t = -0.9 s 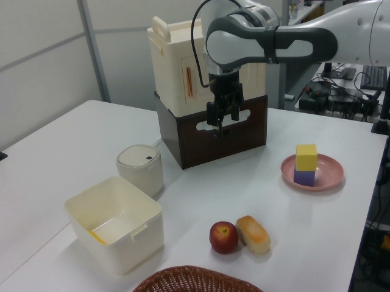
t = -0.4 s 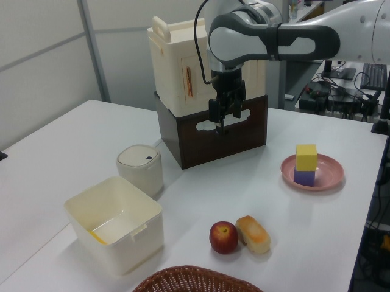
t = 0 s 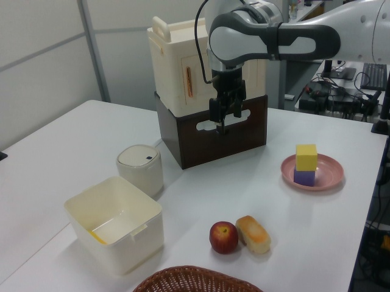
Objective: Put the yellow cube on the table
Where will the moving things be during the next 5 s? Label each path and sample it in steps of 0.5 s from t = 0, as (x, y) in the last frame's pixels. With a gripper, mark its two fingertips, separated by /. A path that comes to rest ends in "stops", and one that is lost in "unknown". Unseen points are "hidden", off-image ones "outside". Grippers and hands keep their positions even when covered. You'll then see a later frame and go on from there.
gripper: (237, 117)/(222, 132) (237, 117)/(222, 132) (237, 117)/(222, 132) (237, 117)/(222, 132) (237, 117)/(222, 132) (242, 112)/(229, 127) (261, 108)/(251, 122) (288, 115)/(280, 129) (301, 132)/(297, 143) (307, 140)/(304, 153) (307, 144)/(304, 155)

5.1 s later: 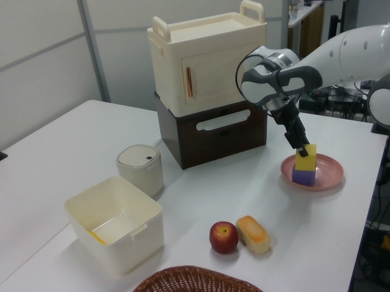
yellow cube: (306, 158) (304, 158) (302, 157) (303, 158) (303, 158) (303, 159) (305, 157) (294, 156) (263, 160) (231, 171) (218, 182)
gripper: (307, 146)/(305, 155) (306, 147)/(305, 153) (301, 146)/(301, 152) (300, 140)/(299, 150) (301, 143)/(300, 155) (302, 150)/(301, 162) (305, 150)/(305, 158) (295, 144)/(295, 152) (264, 154)/(261, 162) (232, 163)/(226, 171) (222, 168)/(210, 182)

